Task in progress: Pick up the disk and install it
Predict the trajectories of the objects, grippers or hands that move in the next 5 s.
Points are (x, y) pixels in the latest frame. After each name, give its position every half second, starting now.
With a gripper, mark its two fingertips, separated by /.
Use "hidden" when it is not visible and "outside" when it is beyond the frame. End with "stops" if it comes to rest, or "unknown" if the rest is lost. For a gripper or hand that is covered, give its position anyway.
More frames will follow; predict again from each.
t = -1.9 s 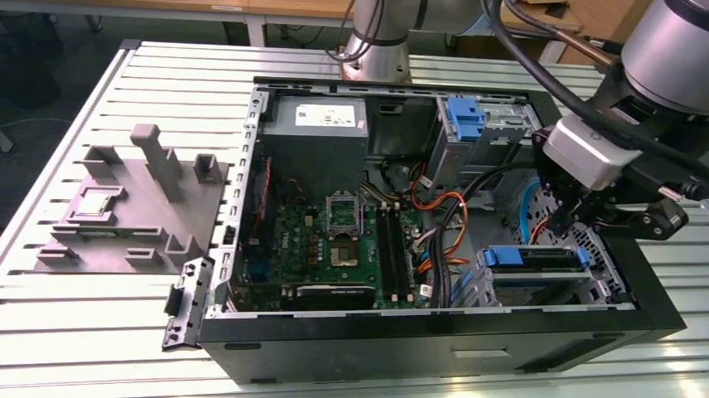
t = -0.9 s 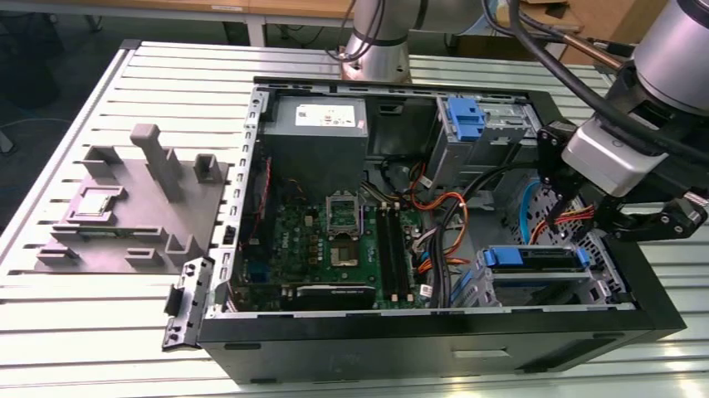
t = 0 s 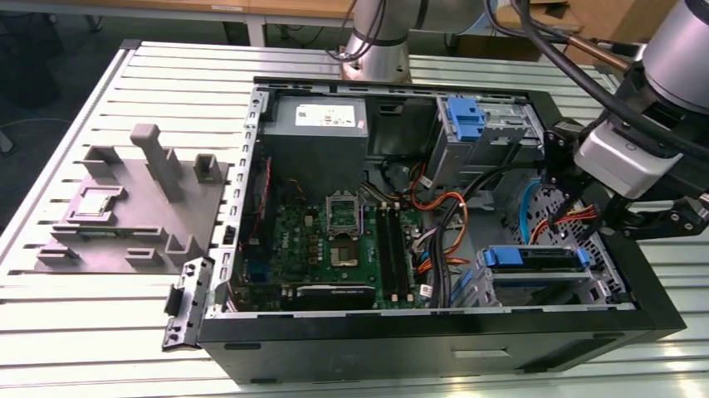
gripper: (564, 215)/(587, 233) (575, 214)/(600, 231) (583, 216)/(609, 232) (583, 216)/(610, 231) (584, 221)/(612, 235) (584, 221)/(612, 234) (582, 219)/(611, 232) (580, 217)/(609, 228) (581, 216)/(611, 227) stops

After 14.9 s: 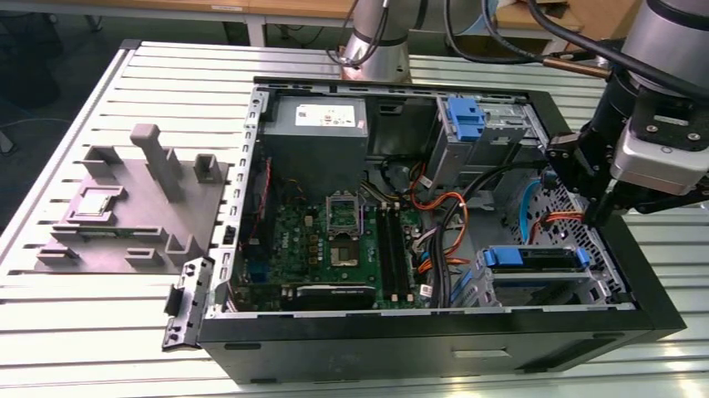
gripper: (592, 217)/(599, 219) (592, 218)/(599, 220) (593, 221)/(599, 224) (593, 225)/(600, 228) (583, 226)/(590, 229) (582, 228)/(588, 231) (582, 229)/(589, 233) (582, 229)/(588, 233) (582, 231)/(588, 235) (582, 234)/(587, 238) (580, 236)/(585, 240)

